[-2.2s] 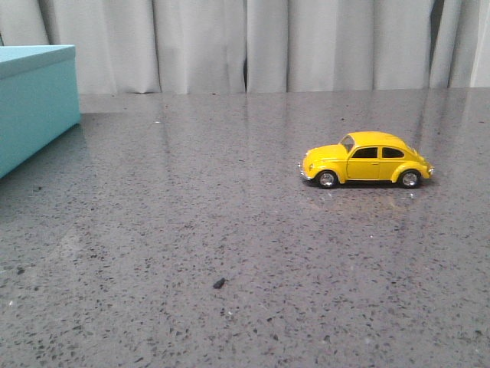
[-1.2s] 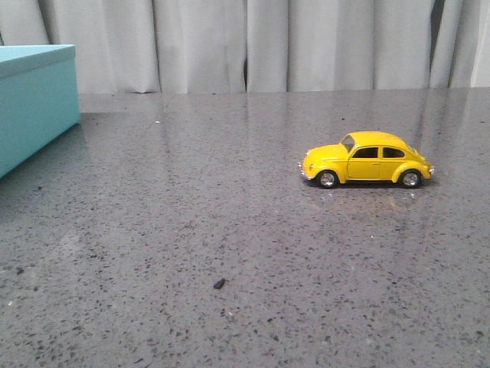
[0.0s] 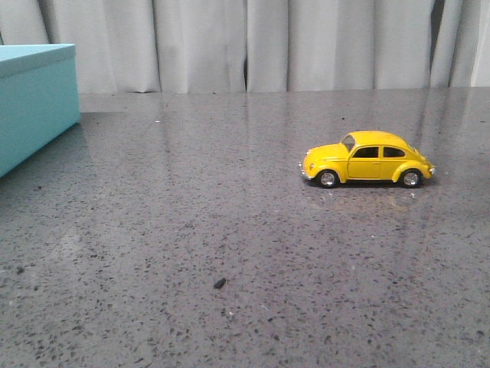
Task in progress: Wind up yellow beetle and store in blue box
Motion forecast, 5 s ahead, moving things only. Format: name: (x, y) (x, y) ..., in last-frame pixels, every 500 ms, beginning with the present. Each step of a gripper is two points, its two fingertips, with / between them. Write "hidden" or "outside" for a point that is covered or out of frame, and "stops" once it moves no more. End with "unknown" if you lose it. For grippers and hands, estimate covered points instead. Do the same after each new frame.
yellow toy beetle car: (367, 160) (367, 160) (367, 160) (367, 160) (367, 160) (365, 160) (374, 160) (437, 158) (471, 156) (351, 157) (115, 160)
right gripper: outside (398, 70)/(415, 78) (371, 116)/(386, 121) (366, 122)/(379, 128) (360, 127)/(372, 135) (355, 130)/(367, 137) (362, 131)/(375, 138) (426, 131)/(437, 137) (460, 126)/(474, 131) outside outside

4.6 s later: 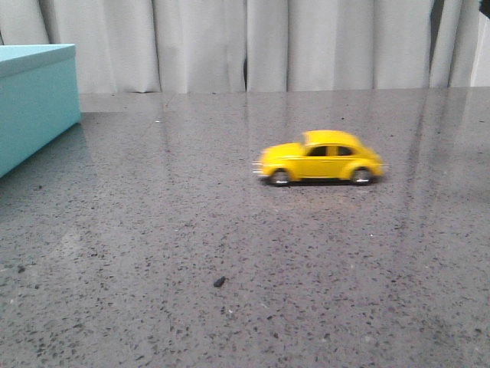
yellow toy beetle car: (320, 158) (64, 161) (71, 161) (71, 161) (71, 161) (71, 161) (71, 161) (71, 161) (71, 161) (71, 161) hidden
left gripper: outside outside outside outside outside outside (55, 41)/(68, 20) (69, 120)/(85, 84) (78, 151)/(93, 114) (86, 177)/(100, 141) outside

